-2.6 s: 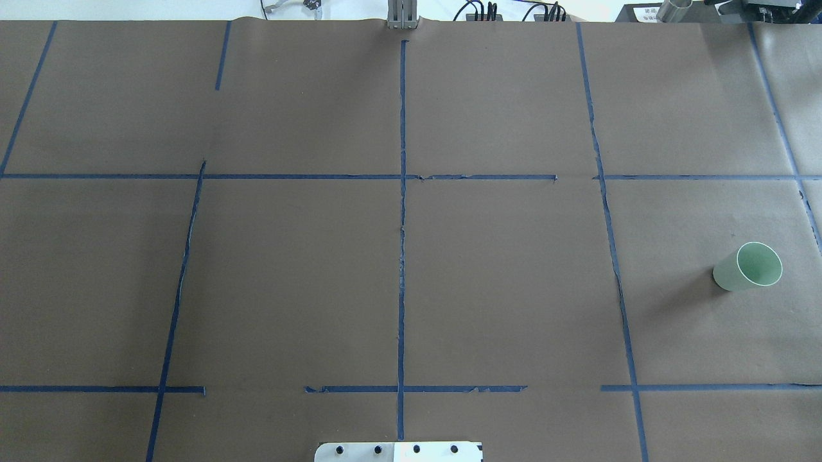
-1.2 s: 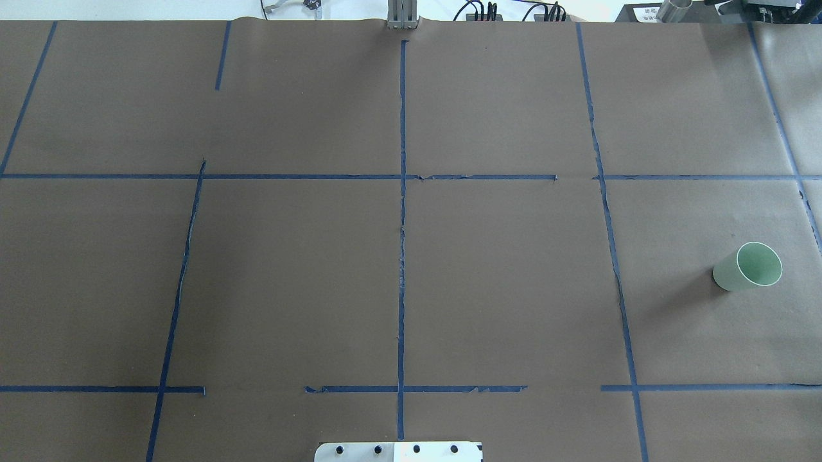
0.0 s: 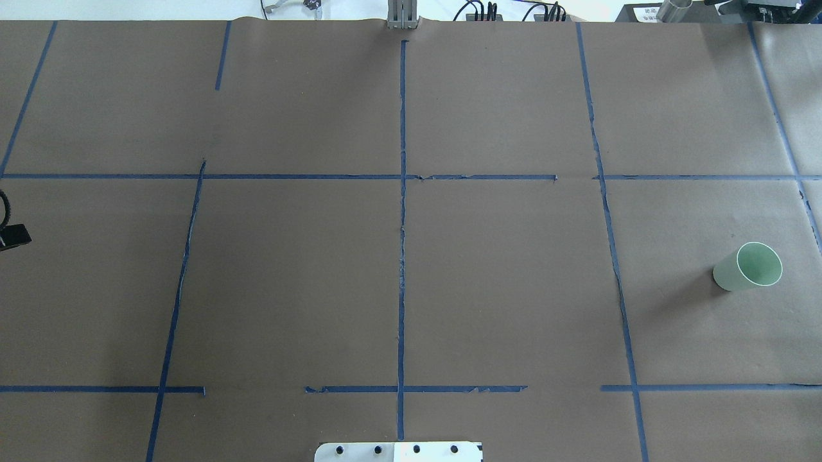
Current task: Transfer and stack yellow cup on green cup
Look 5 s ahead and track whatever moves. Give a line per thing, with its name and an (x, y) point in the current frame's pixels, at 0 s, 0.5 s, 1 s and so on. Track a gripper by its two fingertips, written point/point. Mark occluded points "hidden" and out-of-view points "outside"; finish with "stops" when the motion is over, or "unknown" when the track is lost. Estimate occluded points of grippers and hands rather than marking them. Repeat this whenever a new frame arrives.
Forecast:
robot's left gripper: outside/(21, 237) outside outside outside outside outside outside outside outside outside outside

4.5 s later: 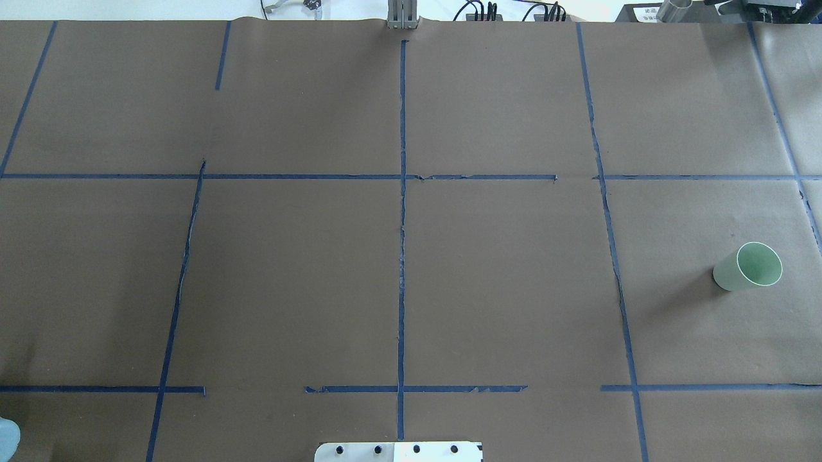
yellow cup: hidden hidden hidden hidden hidden hidden (18, 53) (112, 54) (206, 55) (287, 69) (350, 102)
robot's left gripper: outside outside outside outside outside outside outside/(15, 10) outside (186, 26)/(222, 26) (300, 89)/(338, 92) (360, 118)/(400, 121)
robot's right gripper: outside outside outside outside outside outside outside outside outside outside (757, 138)/(806, 138)

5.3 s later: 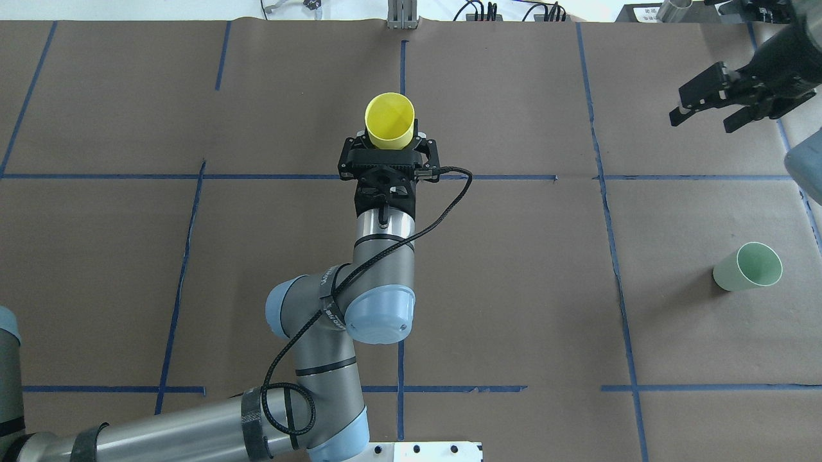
yellow cup: (389, 122) (397, 133) (399, 137) (399, 137) (399, 138) (399, 139) (399, 139) (398, 139) (398, 139) (392, 137) (385, 112)
robot's left gripper: (372, 122)/(412, 123) (379, 132)/(418, 134) (381, 136)/(421, 138) (382, 137)/(421, 139) (381, 137)/(421, 139) (381, 137)/(421, 139) (381, 137)/(421, 139) (381, 137)/(420, 139) (380, 138)/(420, 140) (373, 140)/(424, 142) (362, 146)/(416, 149)
robot's right gripper: (674, 119)/(725, 125) (562, 103)/(621, 109) (451, 82)/(512, 89) (411, 103)/(472, 108) (403, 121)/(459, 123) (402, 133)/(454, 134) (420, 139)/(430, 139) (419, 138)/(428, 138) (419, 137)/(426, 138) (421, 137)/(422, 137) (412, 100)/(413, 100)

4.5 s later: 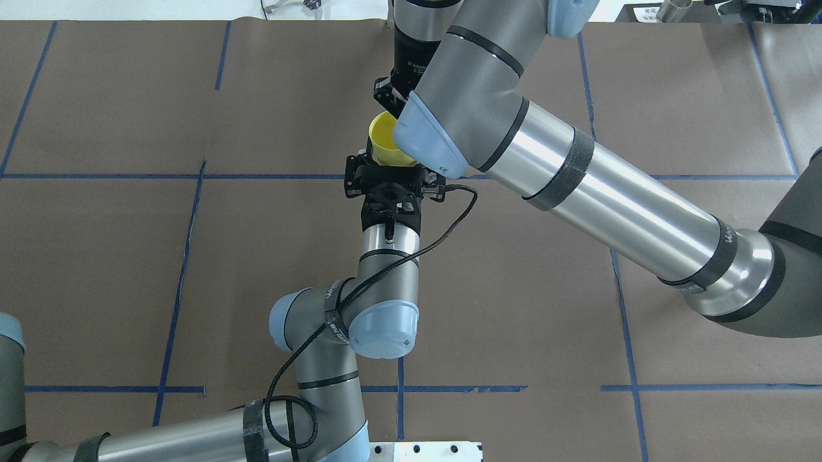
yellow cup: (393, 139) (386, 119) (385, 16) (464, 22) (582, 73) (708, 156) (755, 199) (783, 231) (783, 241) (781, 249) (764, 260)
robot's left gripper: (374, 139)/(423, 142) (363, 145)/(417, 148) (352, 151)/(405, 156) (332, 111)/(387, 117) (255, 51)/(310, 59) (187, 78)/(241, 87) (147, 119)/(206, 127) (146, 126)/(205, 133) stops
robot's right gripper: (421, 137)/(423, 137) (413, 108)/(415, 108) outside (492, 4)/(494, 5) (611, 68)/(612, 68) (734, 148)/(736, 147) (805, 207)/(807, 207) (814, 223)/(815, 222) (814, 232)/(815, 232) (804, 240)/(805, 240) (804, 243)/(806, 243)

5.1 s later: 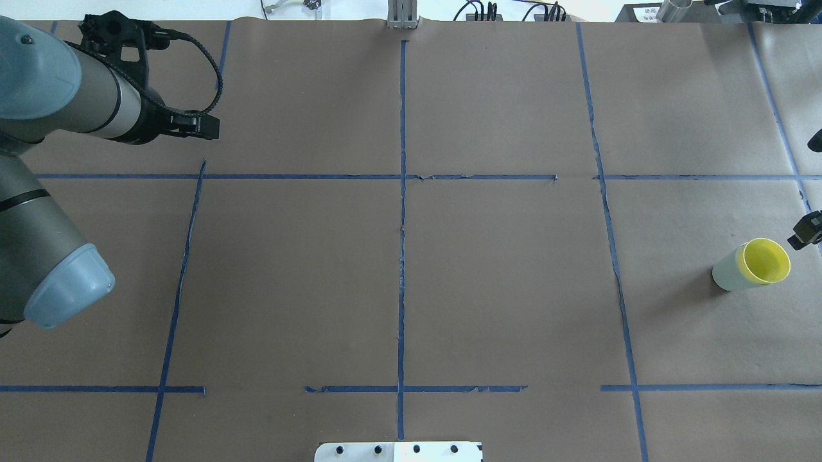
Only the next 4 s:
robot's left gripper: (149, 128)/(209, 134) (143, 136)/(201, 146) (49, 132)/(104, 152) outside outside outside outside stops
robot's right gripper: (800, 245)/(810, 241) (819, 244)/outside outside outside stops

